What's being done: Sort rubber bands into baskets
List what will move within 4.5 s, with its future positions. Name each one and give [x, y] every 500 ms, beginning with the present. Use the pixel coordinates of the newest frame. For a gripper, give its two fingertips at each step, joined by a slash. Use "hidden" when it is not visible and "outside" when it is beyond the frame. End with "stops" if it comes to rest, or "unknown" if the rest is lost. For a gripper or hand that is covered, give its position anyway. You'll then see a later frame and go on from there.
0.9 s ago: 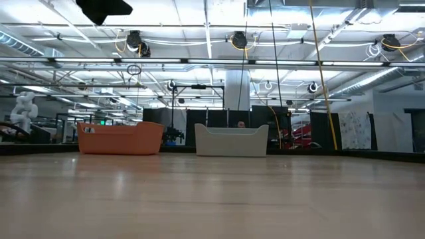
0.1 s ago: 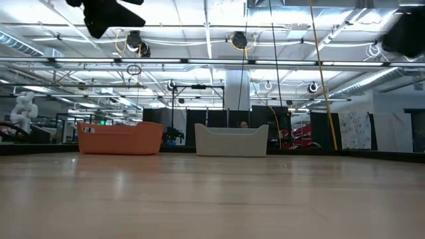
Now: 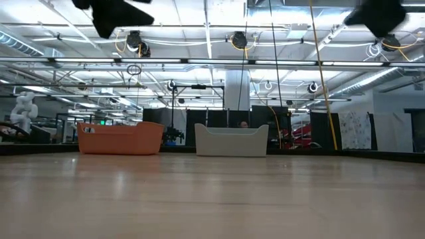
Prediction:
robot's left gripper: [153, 21]/[150, 0] [141, 53]/[139, 39] [125, 63]/[123, 53] [117, 84]/[116, 74] [119, 83]/[120, 72] stops
robot's right gripper: outside/[351, 28] outside/[311, 6] [334, 56]/[327, 65] [344, 71]/[344, 72] [358, 63]/[358, 63] stops

